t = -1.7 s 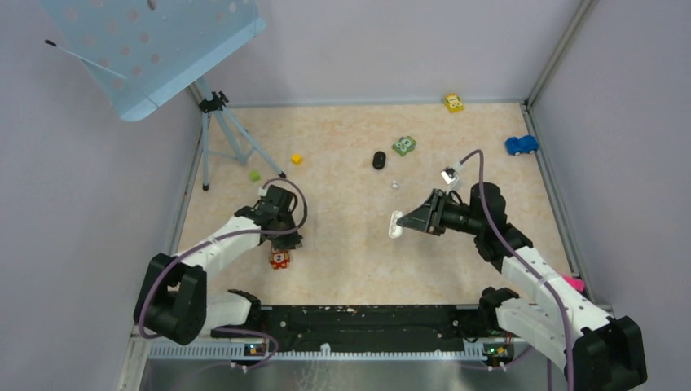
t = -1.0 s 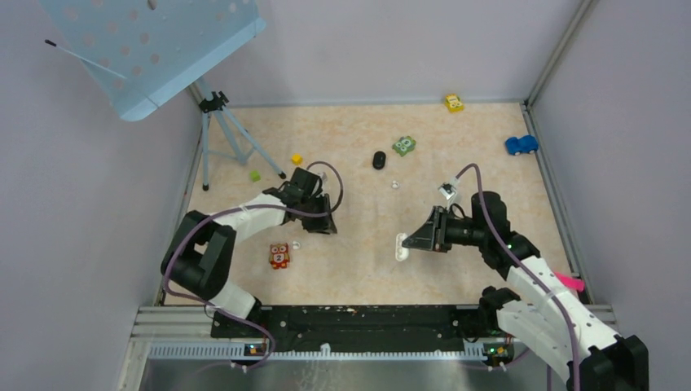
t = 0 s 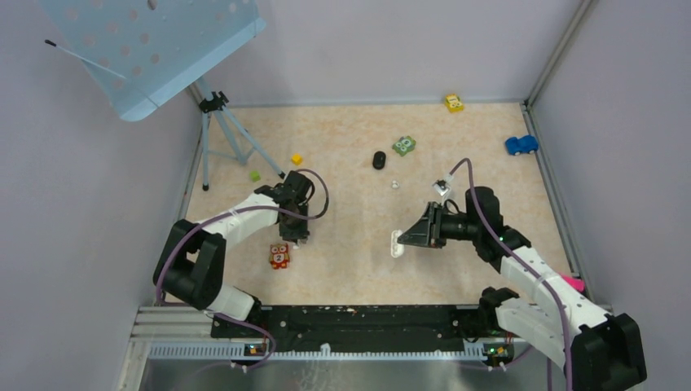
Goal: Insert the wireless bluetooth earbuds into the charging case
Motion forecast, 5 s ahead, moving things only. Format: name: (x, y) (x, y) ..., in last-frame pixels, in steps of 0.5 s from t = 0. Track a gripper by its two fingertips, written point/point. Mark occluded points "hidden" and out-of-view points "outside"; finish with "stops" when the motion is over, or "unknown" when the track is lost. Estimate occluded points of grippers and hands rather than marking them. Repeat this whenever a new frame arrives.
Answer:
white earbud: (296, 245) (296, 245) (296, 245) (297, 245) (302, 246) (303, 247) (303, 248) (304, 249) (308, 246) (330, 231) (343, 229)
robot's left gripper: (298, 241)/(304, 241) (298, 243)/(302, 243) (295, 242)/(299, 242) (300, 243)/(300, 243) (319, 243)/(322, 243) (304, 235)/(309, 235) (299, 247)/(302, 246) (303, 251)/(307, 249) (304, 249)/(306, 248) (330, 226)/(332, 225) (345, 227)/(346, 226)

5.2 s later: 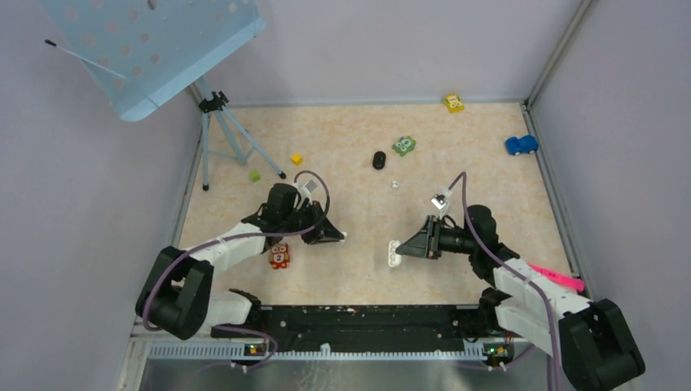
white earbud: (344, 235) (337, 236) (338, 243) (338, 243) (338, 243) hidden hidden (346, 238) (374, 231) (384, 227) (386, 229)
robot's left gripper: (342, 237)/(343, 237) (336, 239)/(337, 238) (335, 244)/(340, 240) (327, 240)/(339, 236) (331, 238)/(342, 238) (334, 241)/(340, 241) (338, 240)/(339, 240) (351, 231)/(351, 231) (380, 226)/(380, 226) (384, 224)/(384, 224) (386, 227)/(386, 227)

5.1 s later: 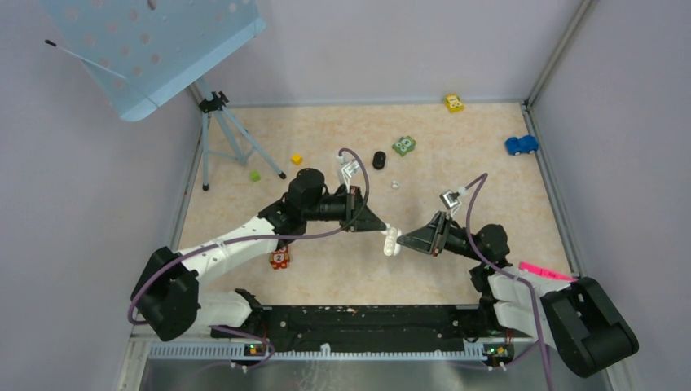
robot's left gripper: (386, 226)/(386, 226) (390, 231)/(390, 231) (392, 230)/(392, 230) stops

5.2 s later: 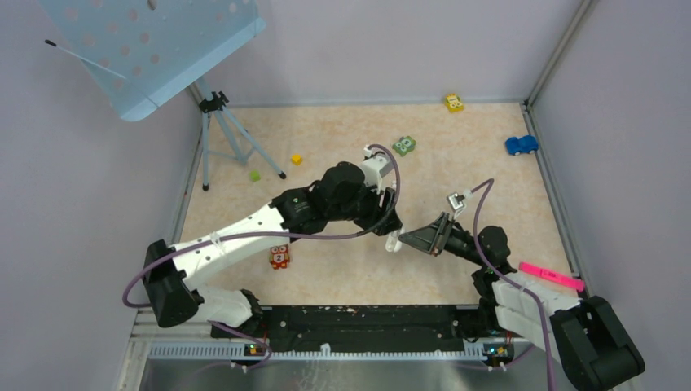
white charging case: (394, 240) (403, 248) (411, 256) (411, 255) (410, 254) (410, 253) (409, 254) (409, 254) (409, 254) (409, 254) (406, 239)
white earbud: (395, 235) (405, 244) (413, 252) (413, 251) (412, 250) (412, 249) (411, 249) (411, 249) (411, 249) (411, 249) (407, 234)
white earbud: (394, 185) hidden hidden hidden hidden hidden hidden hidden hidden hidden (378, 188)
robot's left gripper: (386, 216)/(401, 225) (374, 187)/(390, 189) (395, 183)/(407, 186) (402, 182)/(410, 184) (397, 182)/(405, 184) (395, 182)/(404, 185) (392, 182)/(398, 184) (384, 186)/(389, 187) (382, 187)/(385, 188) stops
robot's right gripper: (399, 235)/(399, 236) (407, 243)/(408, 244) (415, 252)/(417, 255) (414, 250)/(417, 253) (414, 249)/(416, 251) (413, 249)/(416, 251) (413, 250)/(415, 252) (412, 250)/(415, 252) (412, 249)/(414, 251) (412, 249)/(414, 251) (410, 233)/(412, 234)

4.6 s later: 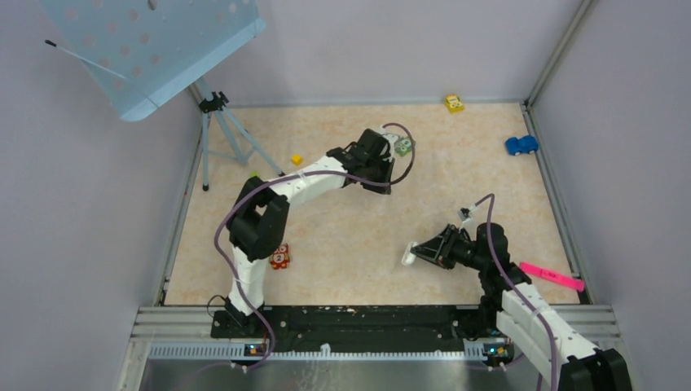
white charging case: (409, 254) (406, 237) (401, 227) (398, 225) (402, 217) (421, 236) stops
white earbud: (411, 249) (407, 232) (401, 221) (397, 219) (399, 212) hidden hidden hidden hidden hidden hidden
white earbud: hidden (378, 188) (378, 191) (389, 226) (383, 244) (379, 240) (379, 240) stops
robot's left gripper: (386, 191)/(388, 191) (378, 191)/(379, 192) (374, 192)/(375, 194) (374, 191)/(375, 195) (367, 195)/(370, 199) (365, 226)/(371, 232) (368, 234)/(374, 236) (373, 237)/(380, 240) (378, 239)/(383, 241) (381, 241)/(383, 242) (385, 242)/(386, 242)
robot's right gripper: (412, 249)/(415, 251) (410, 232)/(412, 233) (407, 224)/(407, 224) (403, 220)/(402, 222) (403, 212)/(406, 214) (423, 233)/(427, 234) stops

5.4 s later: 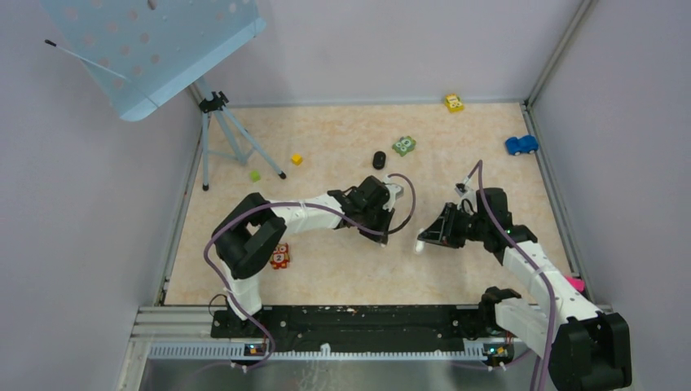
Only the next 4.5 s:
white charging case: (420, 241) (418, 240) (408, 233) (407, 231) (408, 228) (409, 225) stops
white earbud: (383, 245) (381, 238) (399, 209) (393, 220) (398, 223) (403, 226) (405, 226) (407, 226) hidden hidden
robot's left gripper: (385, 241)/(386, 242) (384, 235)/(384, 235) (397, 208)/(397, 208) (393, 219)/(393, 219) (399, 227)/(399, 227) (403, 225)/(403, 225) stops
robot's right gripper: (420, 237)/(424, 238) (419, 236)/(423, 237) (411, 229)/(413, 230) (413, 227)/(413, 229) (414, 222)/(414, 224) stops

